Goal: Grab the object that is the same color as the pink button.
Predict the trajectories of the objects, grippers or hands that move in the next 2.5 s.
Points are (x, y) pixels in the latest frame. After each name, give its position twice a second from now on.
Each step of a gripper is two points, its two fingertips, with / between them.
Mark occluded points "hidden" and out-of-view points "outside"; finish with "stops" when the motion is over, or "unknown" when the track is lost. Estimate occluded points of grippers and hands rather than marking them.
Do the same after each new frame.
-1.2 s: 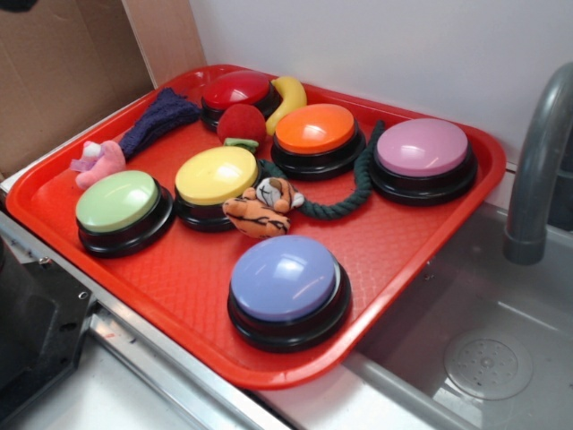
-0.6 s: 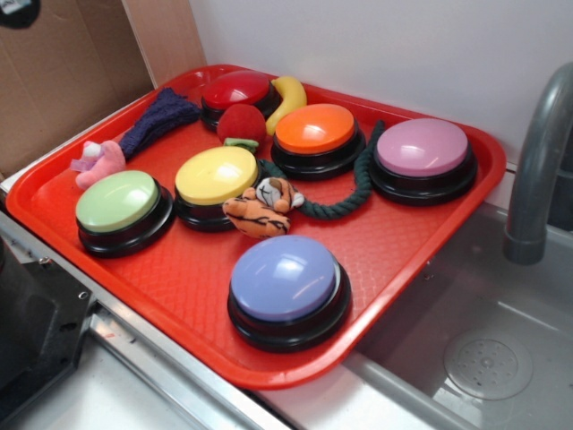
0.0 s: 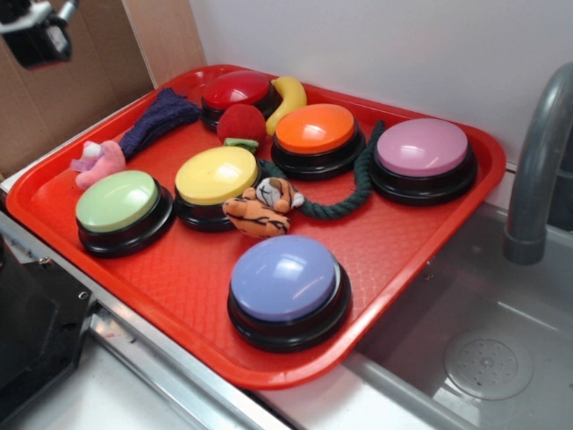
robot's right gripper: outside/(51, 61) (8, 125)/(77, 104) (42, 152)/(105, 128) (67, 168)/(125, 143) (84, 182)/(134, 156) (89, 175)/(128, 160)

